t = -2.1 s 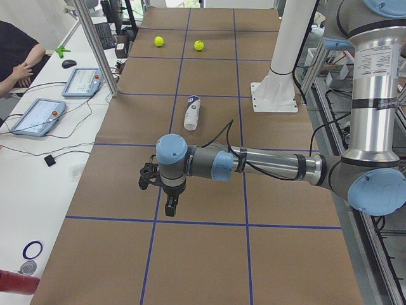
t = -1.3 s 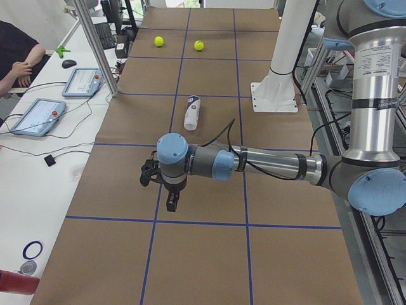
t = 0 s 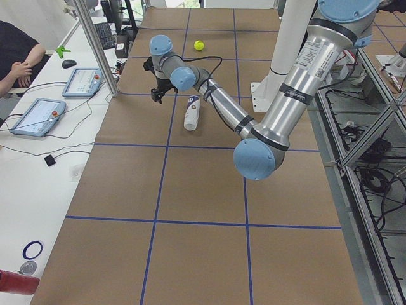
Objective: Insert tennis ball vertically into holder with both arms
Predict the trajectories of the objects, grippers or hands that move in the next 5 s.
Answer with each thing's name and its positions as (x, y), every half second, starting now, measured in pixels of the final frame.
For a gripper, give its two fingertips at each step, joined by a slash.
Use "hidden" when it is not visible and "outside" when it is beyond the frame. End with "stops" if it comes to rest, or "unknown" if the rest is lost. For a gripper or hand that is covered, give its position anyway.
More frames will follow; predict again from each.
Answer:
robot's left gripper: (160, 103)/(175, 94) (173, 91)/(188, 86) (177, 88)/(192, 85) (182, 90)/(196, 89) (184, 93)/(198, 93) (183, 94)/(198, 96) (184, 96)/(199, 98) (186, 98)/(200, 99) (187, 99)/(201, 100) stops

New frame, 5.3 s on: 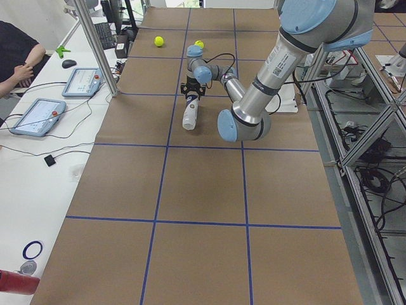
white tennis ball can: (190, 112) (187, 101) (185, 84) (183, 66) (178, 68) (175, 72) (176, 75) (177, 78) (178, 81) stops
robot's left gripper: (187, 99)/(199, 100) (183, 88)/(194, 90) (178, 65)/(190, 65) (173, 48)/(184, 45) (167, 53)/(177, 48) (164, 60)/(175, 55) (166, 67)/(176, 61) (169, 68)/(179, 62) (170, 71)/(180, 65) (172, 73)/(182, 67) (173, 72)/(183, 66)

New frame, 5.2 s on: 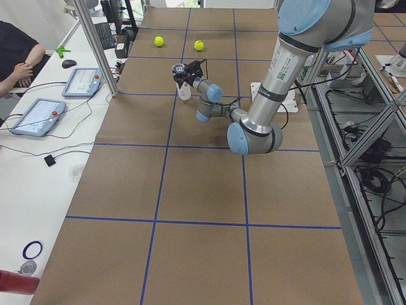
robot's left gripper: (174, 72)/(184, 66) (175, 72)/(185, 66) (175, 72)/(185, 66) (175, 73)/(186, 66) (175, 73)/(187, 66) (175, 71)/(188, 64) (175, 64)/(188, 57) (175, 66)/(189, 59) (174, 79)/(189, 72) (173, 87)/(188, 80) (174, 90)/(188, 84)
robot's right gripper: (200, 7)/(201, 3) (200, 7)/(201, 3) (200, 7)/(201, 3) (200, 7)/(201, 3) (200, 7)/(201, 3) (200, 7)/(201, 3) (200, 7)/(201, 3) (199, 7)/(200, 3) (194, 9)/(194, 4) (194, 17)/(194, 12) (198, 30)/(199, 25)

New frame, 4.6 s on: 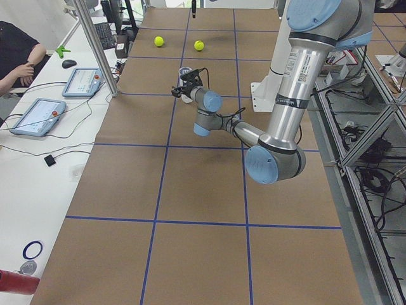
yellow tennis ball: (199, 46) (199, 46) (199, 46) (199, 46) (199, 46) (199, 46) (197, 44) (195, 42) (192, 40) (187, 36) (183, 33)
robot's left gripper: (173, 88)/(188, 81) (174, 91)/(188, 84) (173, 93)/(187, 86) (173, 95)/(187, 88) (173, 95)/(187, 88) (173, 95)/(187, 89) (173, 95)/(187, 89) (173, 96)/(187, 89) (173, 100)/(187, 93) (177, 105)/(190, 98) (185, 106)/(197, 99)
robot's right gripper: (195, 20)/(195, 16) (199, 31)/(199, 27) (201, 39)/(200, 34) (201, 45)/(200, 39) (200, 48)/(199, 42) (200, 49)/(199, 43) (200, 50)/(199, 44) (198, 49)/(197, 45) (191, 40)/(190, 37) (185, 36)/(185, 34) (184, 36)/(183, 33)

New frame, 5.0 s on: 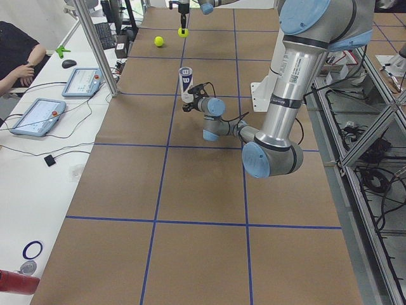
robot's left gripper: (185, 106)/(197, 99) (185, 100)/(198, 93) (184, 96)/(196, 90) (183, 96)/(195, 90) (183, 95)/(195, 88) stops

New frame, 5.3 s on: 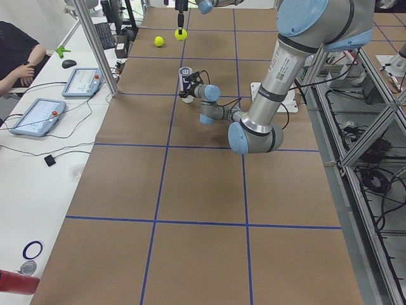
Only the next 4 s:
yellow tennis ball: (181, 34) (181, 43) (182, 51) (182, 57) (182, 59) (182, 60) (183, 60) (184, 64) (185, 67)
robot's right gripper: (180, 36)/(181, 36) (180, 44)/(181, 44) (181, 53)/(181, 53) (180, 60)/(181, 59) (181, 61)/(181, 60) (181, 62)/(182, 61) (181, 63)/(182, 61) (182, 64)/(183, 62) (184, 67)/(186, 64)

